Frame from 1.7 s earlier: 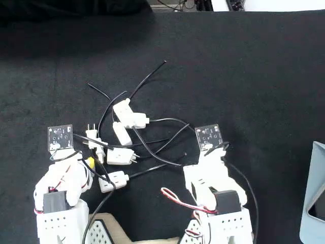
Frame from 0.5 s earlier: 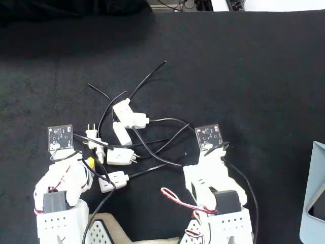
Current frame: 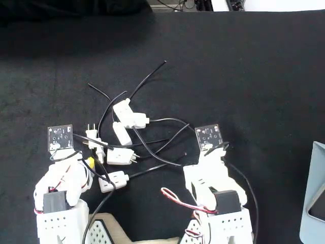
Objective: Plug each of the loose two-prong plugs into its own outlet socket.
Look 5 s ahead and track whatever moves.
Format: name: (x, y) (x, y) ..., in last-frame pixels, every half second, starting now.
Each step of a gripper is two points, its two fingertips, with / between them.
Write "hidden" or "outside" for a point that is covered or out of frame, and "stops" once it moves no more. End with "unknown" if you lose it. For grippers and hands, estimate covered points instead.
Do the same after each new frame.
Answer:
left gripper: (92, 158)/(87, 157) (92, 158)/(87, 157) (91, 159)/(86, 157) (85, 161)/(80, 159) (83, 161)/(77, 160) (76, 160)/(71, 159) (65, 157)/(60, 157) stops
right gripper: (196, 164)/(201, 163) (196, 164)/(201, 163) (196, 162)/(201, 161) (198, 153)/(205, 152) (181, 140)/(191, 135) (151, 139)/(162, 130) (119, 156)/(128, 144) (118, 158)/(124, 147) (141, 139)/(147, 132) (190, 126)/(197, 122) (212, 128)/(220, 125)

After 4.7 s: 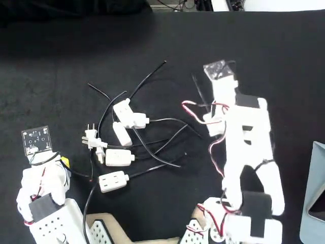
left gripper: (64, 157)/(59, 157) (64, 157)/(59, 157) (64, 157)/(59, 157) (64, 157)/(59, 157) (64, 157)/(59, 157) (64, 157)/(59, 157) (64, 157)/(59, 157) (64, 157)/(59, 157) (64, 157)/(59, 157) (64, 157)/(59, 157) (66, 148)/(56, 149)
right gripper: (212, 125)/(220, 123) (211, 129)/(219, 127) (211, 133)/(219, 131) (210, 136)/(219, 133) (210, 136)/(219, 132) (208, 134)/(218, 130) (208, 134)/(218, 130) (208, 134)/(217, 130) (209, 135)/(217, 132) (210, 138)/(218, 135) (210, 132)/(218, 129)

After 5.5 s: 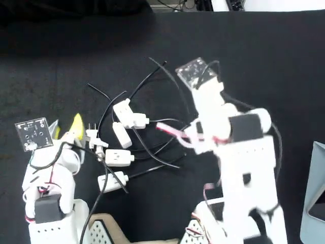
white two-prong plug with black cord: hidden (150, 140) (146, 144) (148, 145) (159, 139) (166, 135) (167, 135) (167, 135) (167, 135) (167, 135) (155, 139)
white outlet socket with black cord: (113, 181) (113, 181) (113, 181) (113, 181) (113, 181) (113, 181) (113, 181) (113, 181) hidden (105, 163) (105, 163)
white outlet socket with black cord: (119, 158) (119, 158) (119, 158) (119, 158) (119, 158) (119, 158) (119, 158) (119, 158) hidden (109, 136) (109, 136)
white outlet socket with black cord: (122, 134) (122, 134) (122, 134) (122, 134) (122, 134) (122, 134) (122, 134) (118, 127) (110, 117) stops
white outlet socket with black cord: (124, 113) (124, 113) (124, 113) (124, 113) (124, 113) (124, 113) (124, 113) (125, 111) (126, 107) stops
white two-prong plug with black cord: (91, 136) hidden hidden (91, 136) hidden hidden hidden (88, 134) (82, 131) stops
white two-prong plug with black cord: (94, 142) hidden hidden (94, 142) (94, 142) hidden hidden (96, 134) (96, 123) stops
white two-prong plug with black cord: (100, 151) hidden hidden hidden (100, 151) hidden hidden (97, 145) (92, 135) stops
left gripper: (78, 114)/(58, 120) (107, 106)/(86, 108) (131, 115)/(111, 109) (128, 123)/(106, 114) (111, 137)/(90, 129) (103, 169)/(83, 159) (111, 190)/(92, 179) (118, 183)/(100, 174) (116, 170)/(99, 160) (110, 174)/(92, 162) (95, 164)/(77, 154)
right gripper: (190, 130)/(199, 128) (156, 135)/(165, 131) (139, 142)/(148, 136) (141, 144)/(150, 139) (152, 140)/(161, 136) (160, 136)/(169, 132) (160, 136)/(170, 132) (160, 136)/(170, 132) (160, 136)/(170, 132) (160, 136)/(170, 132) (148, 142)/(157, 136)

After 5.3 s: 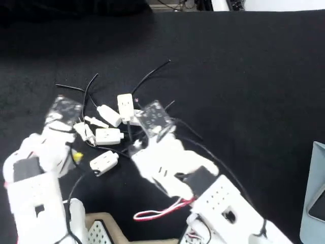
white two-prong plug with black cord: (137, 146) (106, 149) (96, 155) (96, 156) (97, 158) (95, 163) hidden hidden hidden hidden hidden
left gripper: (82, 155)/(62, 147) (55, 155)/(36, 154) (58, 161)/(40, 161) (59, 162)/(41, 162) (59, 162)/(41, 162) (60, 162)/(41, 162) (61, 163)/(42, 162) (61, 163)/(42, 162) (63, 163)/(44, 162) stops
right gripper: (131, 149)/(139, 143) (101, 154)/(108, 146) (94, 159)/(101, 151) (93, 160)/(100, 152) (94, 163)/(101, 155) (94, 167)/(101, 159) (97, 164)/(104, 156) (99, 165)/(105, 157) (107, 163)/(114, 155) (115, 161)/(122, 154) (121, 159)/(128, 152)

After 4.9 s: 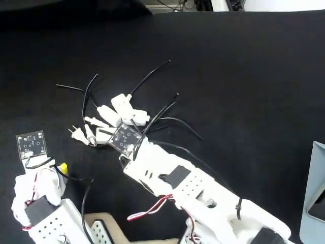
white two-prong plug with black cord: hidden hidden (126, 146) (128, 148) (127, 148) (127, 149) (127, 150) (127, 152) hidden hidden (133, 157)
left gripper: (65, 163)/(46, 162) (65, 163)/(46, 162) (65, 163)/(46, 162) (65, 163)/(46, 162) (65, 163)/(46, 162) (65, 163)/(46, 162) (65, 163)/(46, 162) (68, 162)/(49, 160) (87, 159)/(62, 153) (118, 160)/(87, 146) (135, 164)/(110, 146)
right gripper: (121, 160)/(128, 153) (121, 156)/(128, 149) (121, 152)/(128, 145) (121, 153)/(129, 145) (121, 153)/(129, 146) (121, 153)/(129, 146) (121, 155)/(129, 148) (123, 159)/(133, 150) (126, 157)/(140, 145) (143, 146)/(161, 136) (170, 139)/(188, 133)

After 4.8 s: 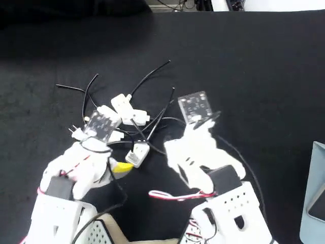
white two-prong plug with black cord: (133, 157) hidden hidden hidden hidden hidden hidden hidden (150, 170) (146, 164) (135, 139)
white outlet socket with black cord: (138, 154) (140, 150) (141, 147) (142, 146) (149, 144) (152, 148) (153, 148) (154, 151) (155, 156) hidden hidden
left gripper: (133, 166)/(104, 147) (138, 161)/(120, 143) (143, 159)/(131, 141) (147, 160)/(135, 140) (154, 153)/(142, 138) (150, 164)/(143, 145) (150, 168)/(144, 147) (156, 166)/(147, 149) (161, 162)/(149, 150) (153, 157)/(144, 145) (137, 131)/(125, 121)
right gripper: (167, 139)/(185, 133) (173, 138)/(192, 133) (177, 137)/(197, 133) (177, 137)/(197, 133) (177, 137)/(197, 133) (177, 137)/(197, 133) (185, 134)/(204, 131) (194, 132)/(214, 131) (201, 130)/(221, 131) (198, 130)/(217, 130) (198, 130)/(217, 130)

